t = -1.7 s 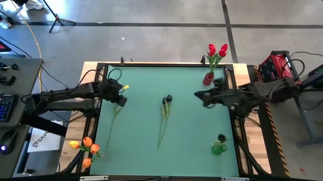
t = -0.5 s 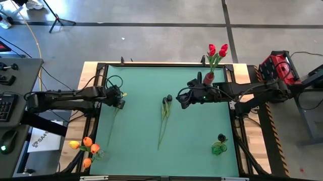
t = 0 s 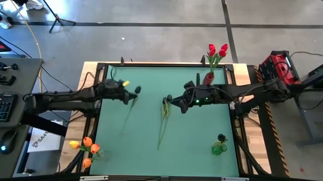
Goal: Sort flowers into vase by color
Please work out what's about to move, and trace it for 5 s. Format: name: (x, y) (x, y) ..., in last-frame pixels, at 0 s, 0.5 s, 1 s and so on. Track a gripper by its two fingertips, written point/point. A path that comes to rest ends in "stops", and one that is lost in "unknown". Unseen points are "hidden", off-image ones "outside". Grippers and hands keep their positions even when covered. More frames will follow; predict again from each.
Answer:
black tulip: (132, 105) (138, 98) (143, 92) (152, 94) (160, 95) (185, 89) (212, 97) (220, 114) (224, 128) (225, 134) (229, 139)
robot's left gripper: (136, 97)/(136, 97) (133, 80)/(133, 80) (143, 83)/(143, 83) (154, 84)/(154, 84) (159, 87)/(158, 89) (159, 92)/(159, 95) (159, 91)/(159, 94) (159, 89)/(159, 92) (159, 86)/(159, 89) stops
robot's right gripper: (171, 102)/(173, 100) (154, 104)/(155, 98) (151, 100)/(153, 95) (151, 100)/(152, 95) (154, 100)/(154, 100) (182, 91)/(182, 91) (209, 102)/(209, 102) (216, 120)/(216, 120) (220, 129)/(220, 129) (220, 136)/(221, 133) (232, 148)/(232, 145)

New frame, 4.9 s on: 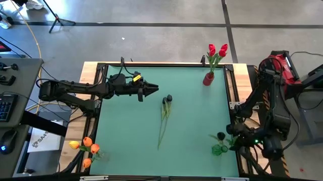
robot's left gripper: (159, 87)/(159, 89) (159, 87)/(159, 89) (149, 95)/(151, 97) (147, 97)/(149, 100) (139, 91)/(140, 93) (133, 89)/(134, 91) (128, 93)/(129, 96) (127, 96)/(128, 98) stops
robot's right gripper: (230, 148)/(230, 144) (234, 145)/(235, 141) (232, 123)/(234, 121) (221, 98)/(223, 97) (211, 90)/(213, 89) (190, 90)/(192, 89) (174, 103)/(177, 103) (168, 107)/(171, 107) (167, 107)/(170, 107) (168, 105)/(171, 105) (170, 101)/(170, 101)

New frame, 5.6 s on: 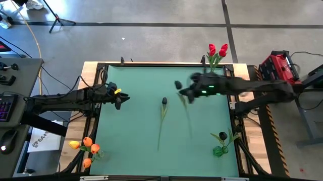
black tulip: (185, 104) (216, 96) (233, 103) (233, 110) (227, 113) (222, 115) (221, 120) (221, 128) (222, 135) (223, 139) (224, 139)
robot's left gripper: (128, 96)/(130, 98) (132, 90)/(133, 92) (137, 90)/(139, 92) (142, 93)/(143, 95) (142, 91)/(143, 94) (141, 91)/(143, 93) (141, 88)/(142, 91) (140, 87)/(142, 90) stops
robot's right gripper: (180, 92)/(180, 92) (214, 85)/(214, 85) (236, 92)/(236, 92) (224, 101)/(224, 101) (230, 99)/(230, 99) (219, 106)/(219, 106) (217, 112)/(217, 112) (219, 122)/(219, 122) (219, 129)/(219, 129) (224, 135)/(224, 135) (228, 139)/(226, 136)

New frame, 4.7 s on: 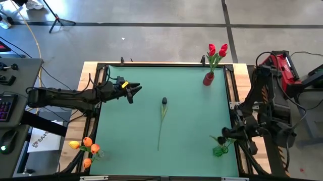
black tulip: (162, 118) (162, 118) (162, 118) (162, 118) (162, 118) (162, 118) (162, 118) (162, 118) (162, 118) (165, 115) (171, 99)
robot's left gripper: (140, 84)/(142, 87) (141, 88)/(143, 90) (142, 92)/(143, 95) (142, 93)/(143, 96) (141, 93)/(143, 95) (141, 93)/(142, 96) (135, 99)/(135, 101) (131, 101)/(131, 104) (131, 101)/(131, 104) (131, 101)/(131, 104) (131, 97)/(131, 100)
robot's right gripper: (225, 135)/(225, 134) (231, 138)/(229, 136) (241, 144)/(239, 142) (248, 140)/(246, 139) (234, 96)/(232, 94) (208, 93)/(208, 91) (173, 98)/(175, 98) (165, 105)/(167, 105) (163, 105)/(165, 105) (163, 104)/(163, 104) (168, 86)/(168, 86)

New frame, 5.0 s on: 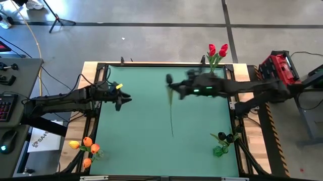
black tulip: (226, 142) (226, 142) (226, 142) (226, 142) (226, 142) (229, 148) (232, 156) (235, 162) stops
black tulip: (171, 99) (207, 90) (217, 97) (223, 107) (228, 118) (229, 125) (228, 132) (228, 137) (229, 139) (231, 140) (235, 141)
robot's left gripper: (131, 97)/(131, 100) (132, 91)/(133, 93) (138, 94)/(139, 96) (140, 94)/(141, 96) (140, 91)/(141, 94) stops
robot's right gripper: (168, 86)/(168, 86) (208, 76)/(208, 76) (213, 87)/(213, 87) (226, 94)/(226, 94) (236, 107)/(236, 107) (234, 122)/(234, 122) (230, 130)/(230, 130) (228, 135)/(228, 135) (225, 136)/(224, 135) (240, 140)/(236, 138) (244, 139)/(240, 138)

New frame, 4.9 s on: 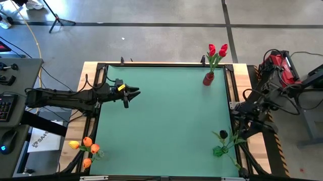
black tulip: (235, 141) (235, 141) (228, 125) (228, 125) (228, 129) (229, 131) stops
robot's left gripper: (139, 89)/(140, 92) (139, 89)/(140, 92) (140, 90)/(141, 93) (139, 89)/(140, 92) (139, 88)/(140, 91) (139, 85)/(140, 88) (135, 78)/(135, 81) (131, 74)/(131, 75) (126, 80)/(126, 80) (124, 82)/(124, 82) (125, 83)/(125, 83)
robot's right gripper: (243, 139)/(239, 137) (245, 138)/(242, 137) (245, 138)/(242, 137) (246, 107)/(242, 105) (229, 110)/(228, 108) (237, 124)/(234, 121) (220, 93)/(220, 91) (205, 81)/(205, 81) (205, 80)/(205, 80) (212, 80)/(212, 80) (227, 75)/(227, 75)

